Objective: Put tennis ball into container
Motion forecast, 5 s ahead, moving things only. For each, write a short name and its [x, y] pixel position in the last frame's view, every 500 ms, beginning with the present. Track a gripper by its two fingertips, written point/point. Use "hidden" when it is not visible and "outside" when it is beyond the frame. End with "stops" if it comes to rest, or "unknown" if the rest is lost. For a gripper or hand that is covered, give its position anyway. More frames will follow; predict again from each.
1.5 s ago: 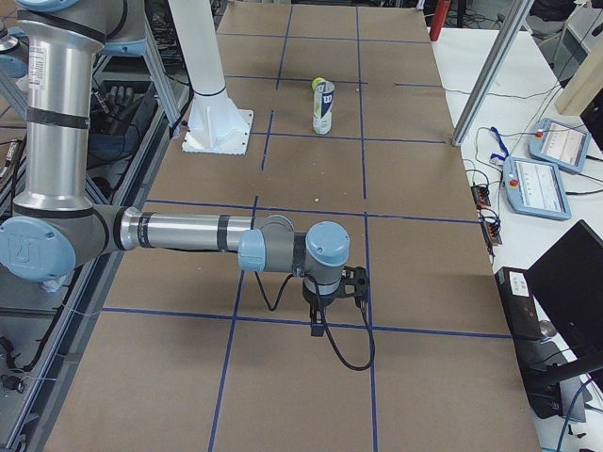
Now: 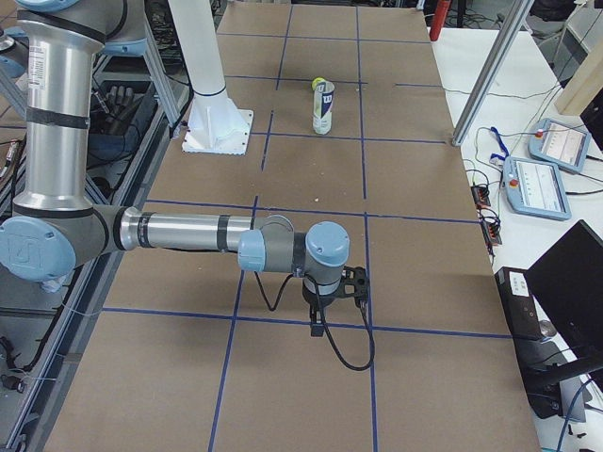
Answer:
yellow tennis ball: [318, 85] [318, 85] [318, 85] [318, 85] [318, 85] [318, 85] [318, 85] [318, 85] [318, 85] [320, 79] [324, 67]
robot's left gripper: outside outside [348, 22]/[346, 29] [337, 58]/[338, 66] [328, 73]/[331, 82] [324, 79]/[327, 89] [321, 83]/[323, 94] [319, 85]/[321, 96] [319, 86]/[320, 97] [319, 88]/[320, 95] [321, 76]/[322, 83]

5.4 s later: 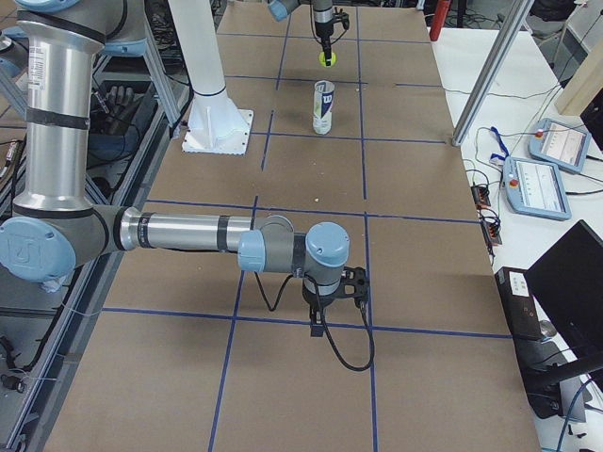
yellow tennis ball: [327, 58] [326, 63] [325, 67] [325, 71] [326, 75] [326, 80] [325, 86] [324, 91] stops
robot's left gripper: [327, 61]/[328, 68] [325, 57]/[328, 64] [324, 67]/[328, 74] [322, 78]/[327, 86] [323, 80]/[328, 88] [323, 79]/[328, 88] [322, 74]/[328, 86] [333, 56]/[334, 67] [354, 24]/[350, 34] outside/[353, 2] outside

